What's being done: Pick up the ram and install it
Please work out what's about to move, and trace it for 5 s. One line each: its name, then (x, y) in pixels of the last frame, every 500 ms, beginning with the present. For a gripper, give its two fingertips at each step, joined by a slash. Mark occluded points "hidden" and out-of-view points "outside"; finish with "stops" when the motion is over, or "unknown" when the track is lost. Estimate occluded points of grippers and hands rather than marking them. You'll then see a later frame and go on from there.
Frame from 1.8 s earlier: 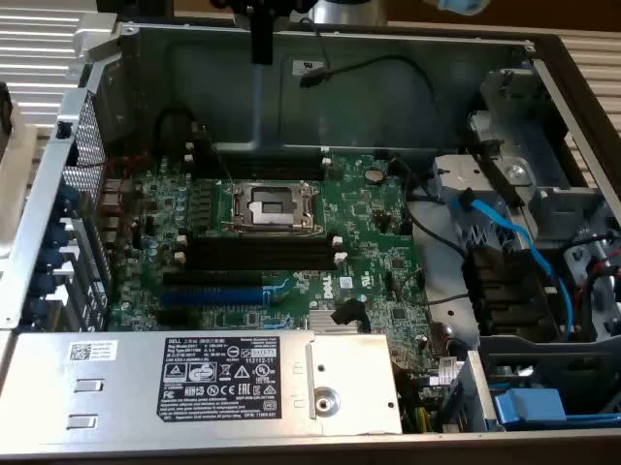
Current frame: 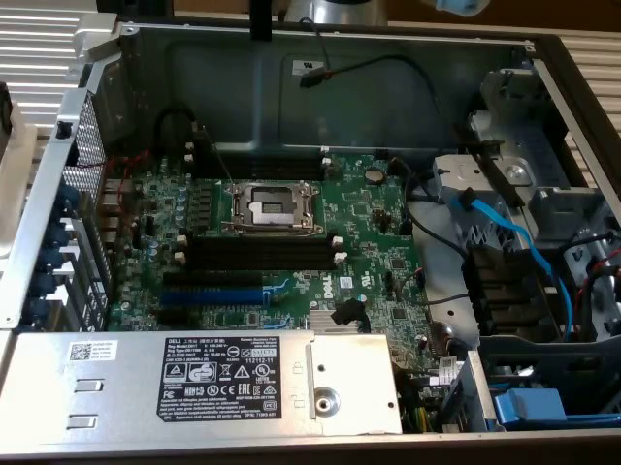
gripper: (258, 44)/(258, 44) (233, 29)/(233, 29) (207, 28)/(206, 28) (167, 27)/(167, 27) (129, 23)/(128, 23) (78, 19)/(78, 19) (12, 16)/(12, 16) outside outside outside outside

